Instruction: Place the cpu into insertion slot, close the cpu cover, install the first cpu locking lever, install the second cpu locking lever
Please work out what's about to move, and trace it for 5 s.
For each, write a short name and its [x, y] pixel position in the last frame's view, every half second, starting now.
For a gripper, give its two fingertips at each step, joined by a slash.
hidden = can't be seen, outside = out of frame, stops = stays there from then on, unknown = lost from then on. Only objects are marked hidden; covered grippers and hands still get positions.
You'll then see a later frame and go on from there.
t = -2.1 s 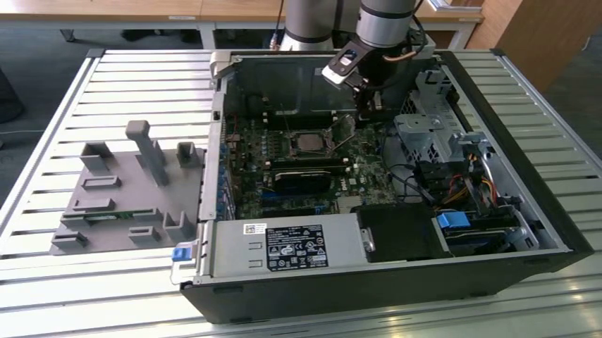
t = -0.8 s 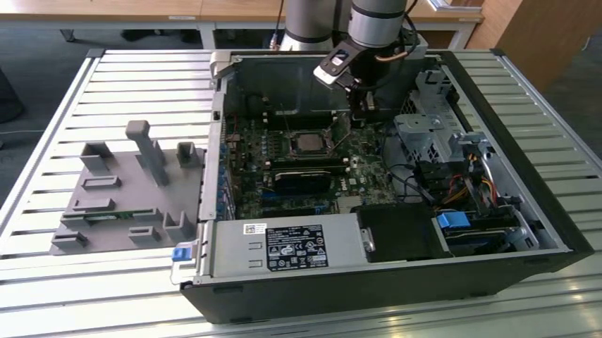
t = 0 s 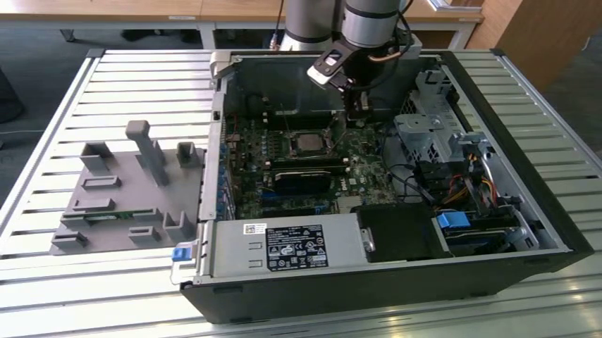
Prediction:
metal CPU socket cover: [337, 127] [334, 126] [331, 126] [324, 131] [318, 136] [311, 142] stops
gripper: [354, 139]/[354, 138] [350, 139]/[350, 138] [347, 140]/[346, 139] [342, 140]/[342, 140] [338, 141]/[338, 140] [334, 142]/[334, 141] [331, 142]/[331, 141] [328, 143]/[328, 142] [326, 143]/[326, 142] stops

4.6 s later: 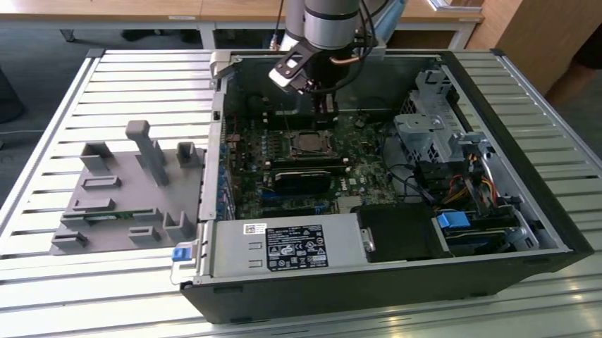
gripper: [324, 143]/[324, 142] [323, 143]/[322, 142] [321, 143]/[321, 143] [319, 144]/[319, 143] [318, 144]/[318, 143] [318, 144]/[318, 143] [318, 141]/[318, 140] [318, 139]/[318, 138] [319, 135]/[318, 135] [319, 130]/[319, 129] [320, 127]/[319, 126]

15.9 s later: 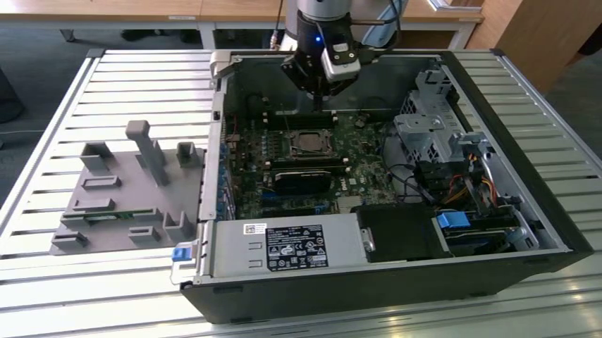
gripper: [322, 123]/[321, 123] [322, 123]/[320, 123] [321, 123]/[320, 123] [321, 123]/[320, 123] [321, 122]/[320, 123] [320, 123]/[319, 123] [318, 123]/[317, 123] [312, 124]/[311, 124] [305, 125]/[304, 125] [302, 127]/[301, 127] [300, 129]/[299, 129]

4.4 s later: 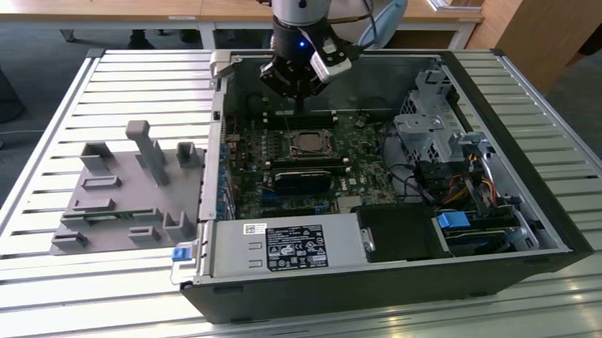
gripper: [302, 127]/[301, 127] [301, 129]/[299, 129] [298, 130]/[296, 130] [293, 131]/[292, 131] [289, 132]/[288, 132] [285, 133]/[284, 134] [281, 134]/[280, 135] stops

